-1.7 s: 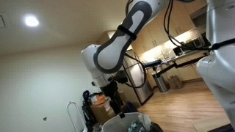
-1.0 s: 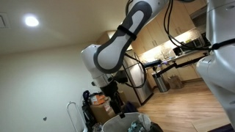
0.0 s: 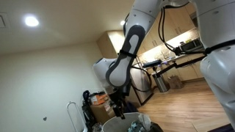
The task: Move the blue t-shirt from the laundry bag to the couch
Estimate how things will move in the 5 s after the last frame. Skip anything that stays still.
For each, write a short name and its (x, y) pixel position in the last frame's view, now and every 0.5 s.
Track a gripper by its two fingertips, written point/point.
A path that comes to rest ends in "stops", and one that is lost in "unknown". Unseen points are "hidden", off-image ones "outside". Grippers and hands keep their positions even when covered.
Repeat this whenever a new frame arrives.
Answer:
gripper: (126, 106)/(123, 118) (130, 107)/(127, 118) (147, 100)/(144, 108) (154, 103)/(152, 110) (146, 108)/(145, 115) (147, 112)/(145, 120) (138, 115)/(137, 124) (138, 118)/(137, 127) (139, 119)/(139, 129) (135, 117)/(136, 127) (136, 124)/outside

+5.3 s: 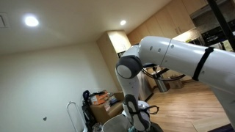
blue t-shirt: (135, 130) (134, 130) (130, 129) (122, 126) (116, 126) (96, 125) (78, 127) hidden hidden hidden hidden
gripper: (137, 127)/outside (138, 131)/outside outside (116, 120)/(116, 121) (110, 122)/(110, 122) (85, 115)/(85, 116) (52, 124)/(52, 125) outside outside outside outside

